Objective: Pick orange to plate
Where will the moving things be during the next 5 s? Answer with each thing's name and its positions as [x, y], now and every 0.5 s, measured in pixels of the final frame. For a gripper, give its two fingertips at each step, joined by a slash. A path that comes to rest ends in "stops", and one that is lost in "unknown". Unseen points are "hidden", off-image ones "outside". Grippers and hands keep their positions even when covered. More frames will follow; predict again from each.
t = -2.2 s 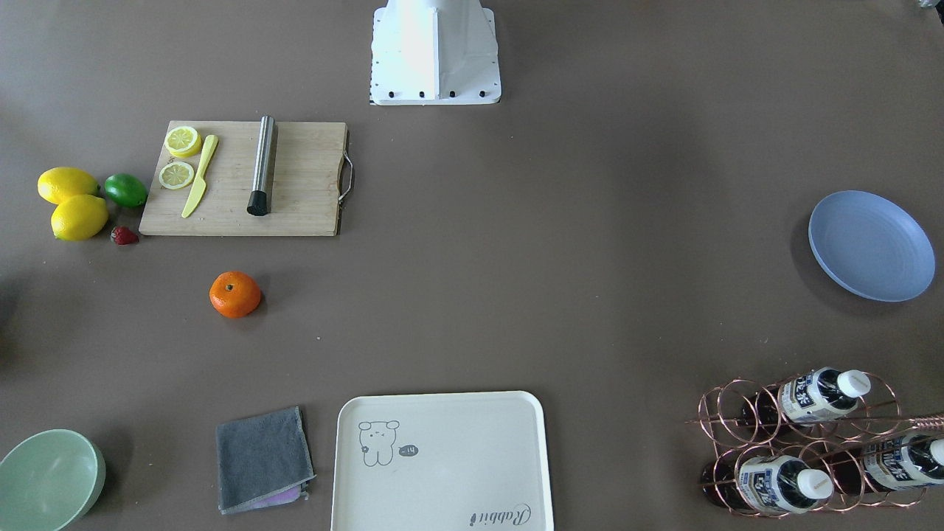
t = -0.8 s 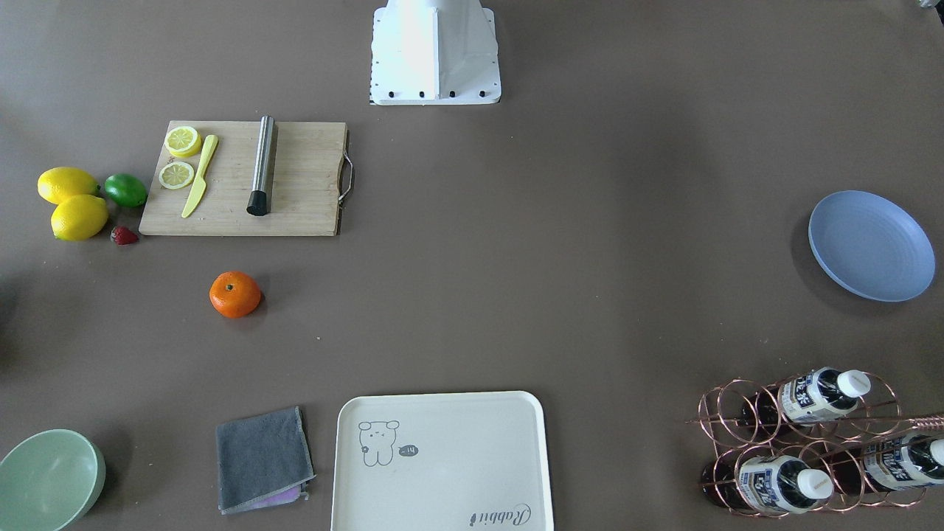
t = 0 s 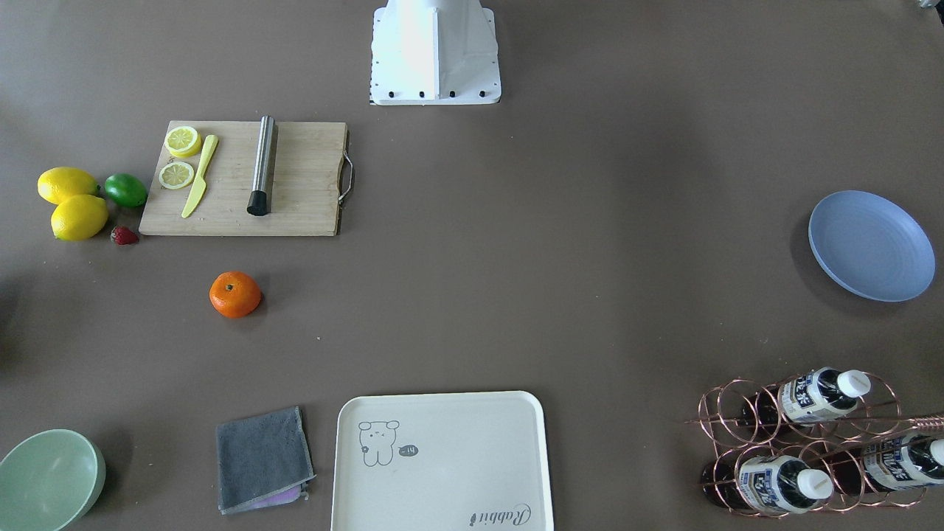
blue plate: [872, 246] [872, 246] [872, 246] [872, 246] [872, 246] [872, 246] [872, 246] [872, 246] [872, 246] [870, 246] [845, 247]
robot's left gripper: outside outside outside outside outside outside outside outside/[929, 218] outside/[899, 253] [943, 264]/[898, 256] [918, 264]/[912, 263]

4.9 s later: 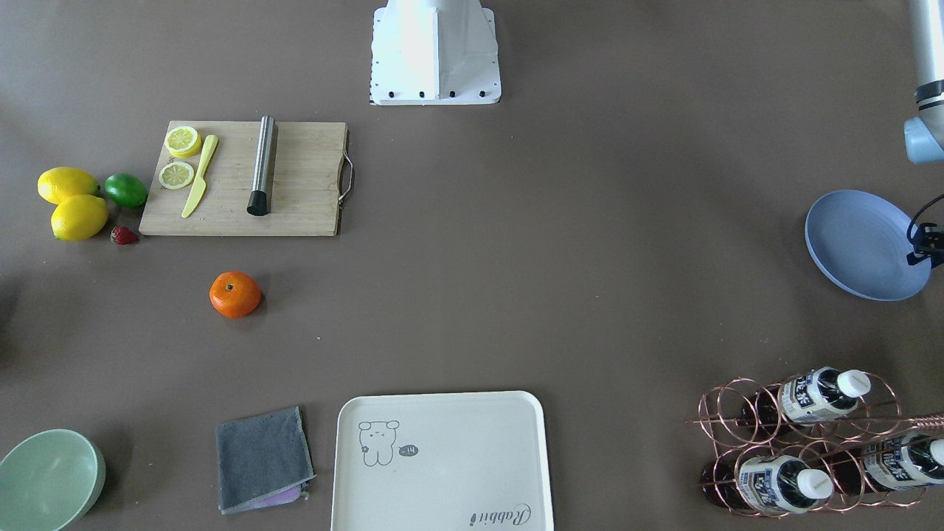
blue plate: [867, 245] [747, 256] [626, 268] [521, 272] [456, 258] [441, 254] stops
orange: [234, 295] [234, 295] [234, 295] [234, 295] [234, 295] [235, 295] [243, 293] [279, 282] [349, 260] [419, 238] [435, 236]
robot's left gripper: [923, 264]/[908, 262] [893, 274]/[891, 274] [712, 267]/[711, 267] [566, 251]/[565, 251] [509, 241]/[507, 241] [499, 239]/[497, 240] [498, 234]/[484, 235] [549, 236]/[507, 241] [616, 248]/[573, 251] stops
robot's right gripper: outside outside outside [139, 312]/[81, 333] [233, 301]/[180, 319] [262, 293]/[211, 309] [262, 294]/[221, 306] [327, 278]/[287, 288] [446, 231]/[406, 238] [461, 231]/[422, 237] [454, 245]/[415, 249]

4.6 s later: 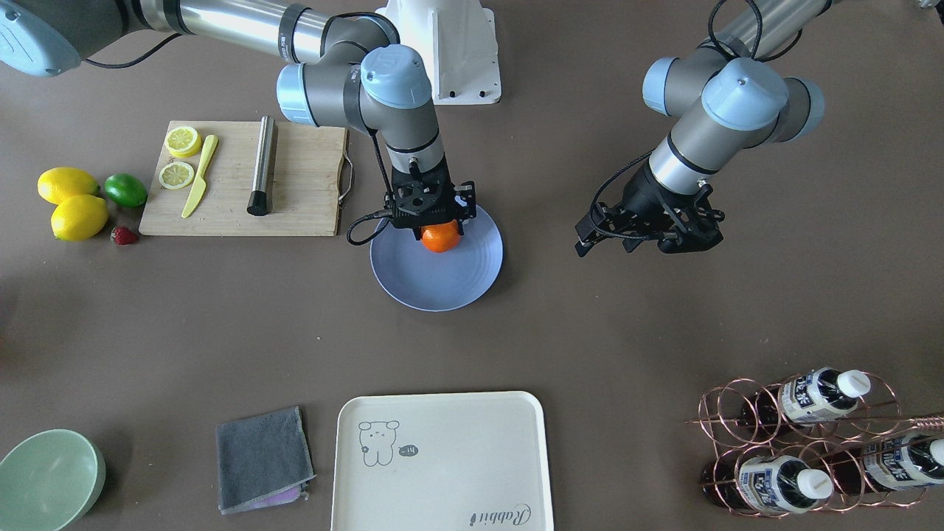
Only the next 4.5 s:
robot's left gripper: [624, 250]/[581, 253] [623, 250]/[579, 253] [633, 252]/[589, 255] [730, 254]/[677, 255] [936, 229]/[871, 226] outside outside outside outside outside
robot's right gripper: [460, 235]/[422, 240] [453, 248]/[412, 252] [405, 260]/[351, 265] [163, 282]/[99, 297] outside outside outside outside stops

